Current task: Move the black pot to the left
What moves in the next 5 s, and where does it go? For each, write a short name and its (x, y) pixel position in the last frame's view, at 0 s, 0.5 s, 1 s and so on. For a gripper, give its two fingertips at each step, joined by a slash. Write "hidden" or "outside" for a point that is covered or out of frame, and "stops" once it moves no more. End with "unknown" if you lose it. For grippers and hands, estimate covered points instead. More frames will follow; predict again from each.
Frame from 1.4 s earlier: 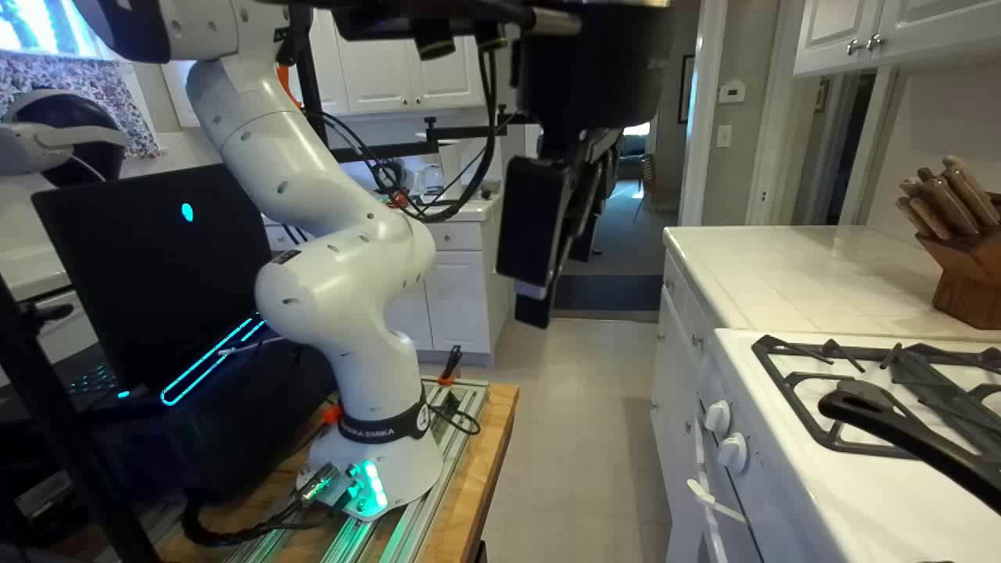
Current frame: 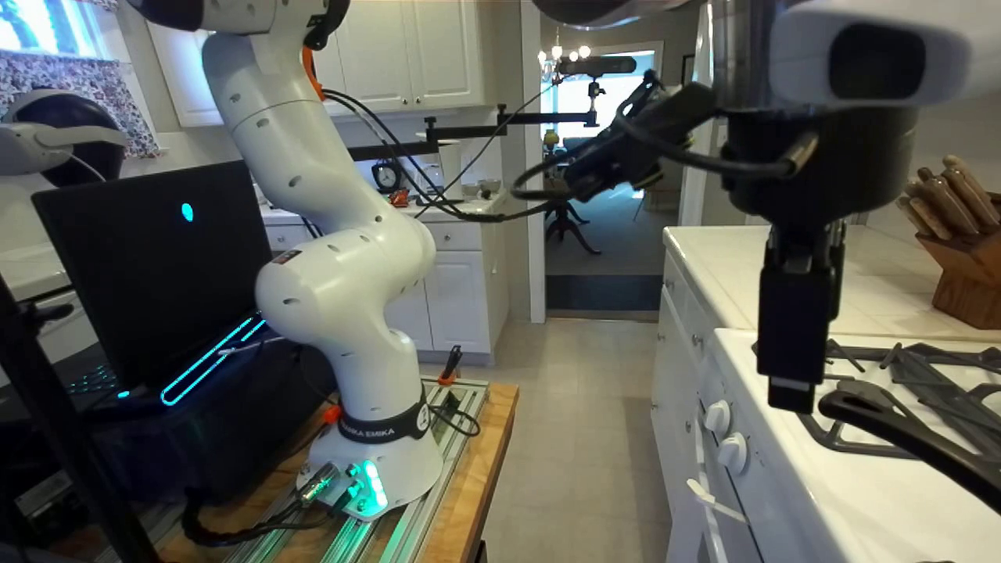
gripper: (792, 409)/(806, 329) (853, 440)/(867, 362) (862, 463)/(870, 386) (884, 446)/(885, 372) (937, 440)/(926, 364) outside outside outside outside outside outside

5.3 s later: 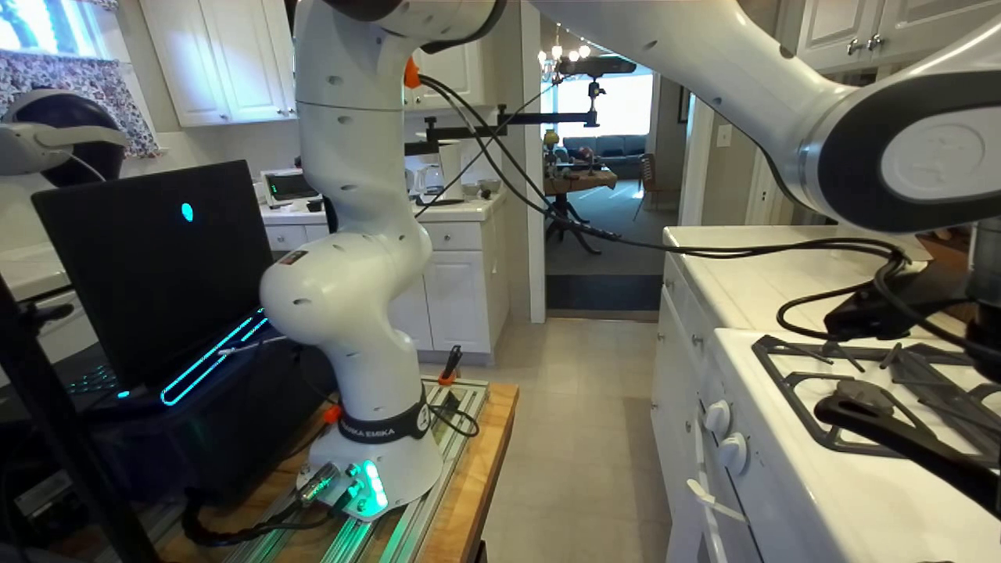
black pot with long handle: (924, 450) (924, 450) (920, 440) (917, 430) (917, 430) (917, 430) (929, 433) (941, 436) (952, 438) (961, 441) (963, 440)
gripper: outside outside (999, 528)/outside (965, 493)/(969, 475) (965, 493)/(969, 475) (963, 491)/(967, 473) (941, 464)/(942, 447) (928, 445)/(930, 430) (924, 437)/(926, 422) (912, 422)/(913, 408) (912, 415)/(913, 401)

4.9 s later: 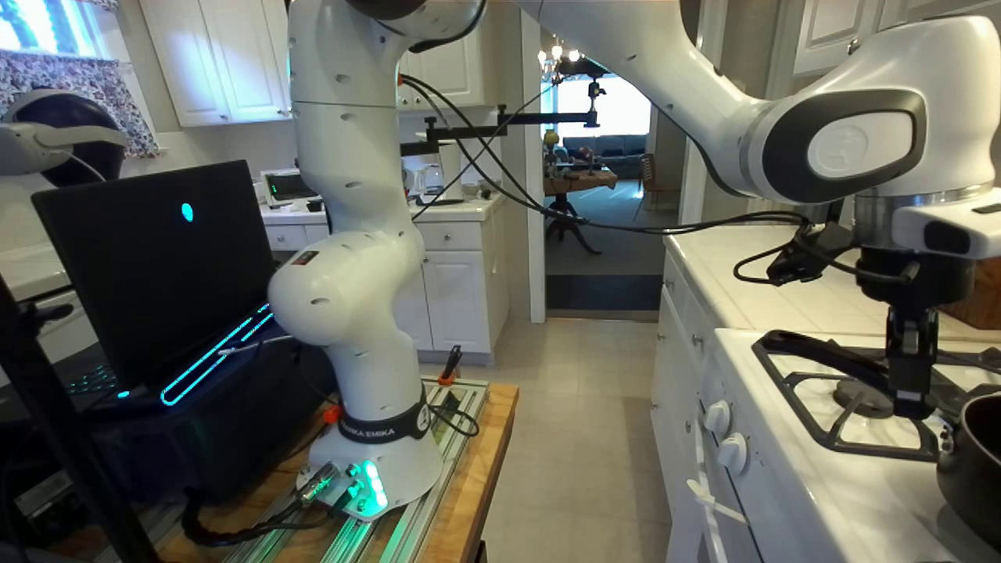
black pot with long handle: (963, 441) (963, 435) (963, 428) (961, 425) (949, 410) (934, 394) (916, 376) (901, 366) (893, 362) (888, 358) (882, 352)
gripper: (911, 416)/(912, 402) (915, 399)/(915, 385) (901, 389)/(900, 376) (895, 386)/(894, 373) (855, 375)/(854, 362) (831, 361)/(829, 350) (818, 346)/(814, 336) (801, 338)/(796, 328) (793, 335)/(787, 326) (789, 332)/(783, 323) (785, 327)/(779, 319)

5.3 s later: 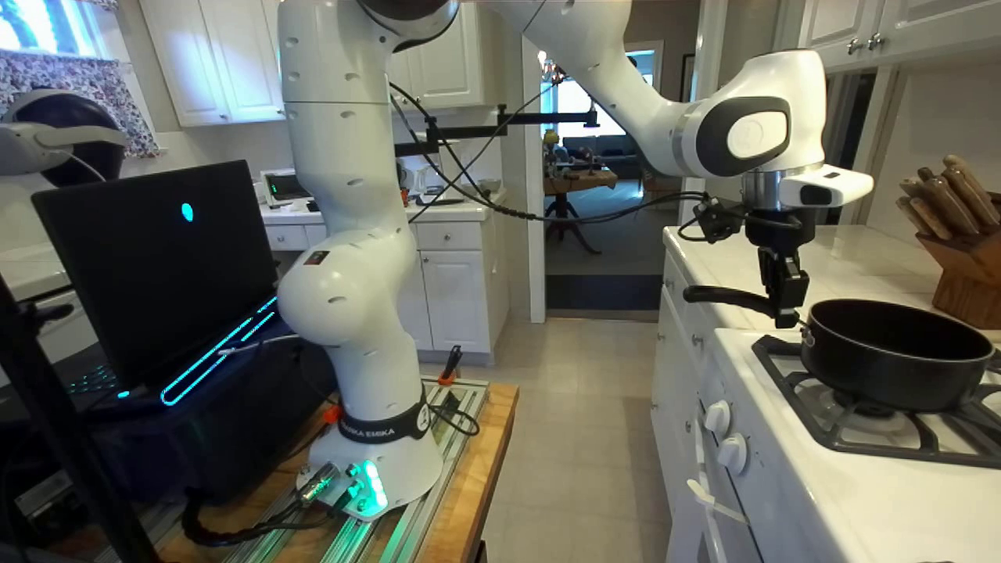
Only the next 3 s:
gripper: (785, 327)/(780, 319) (786, 327)/(780, 318) (798, 325)/(783, 304) (814, 313)/(795, 288) (807, 289)/(793, 262) (793, 269)/(781, 246) (794, 258)/(777, 236)

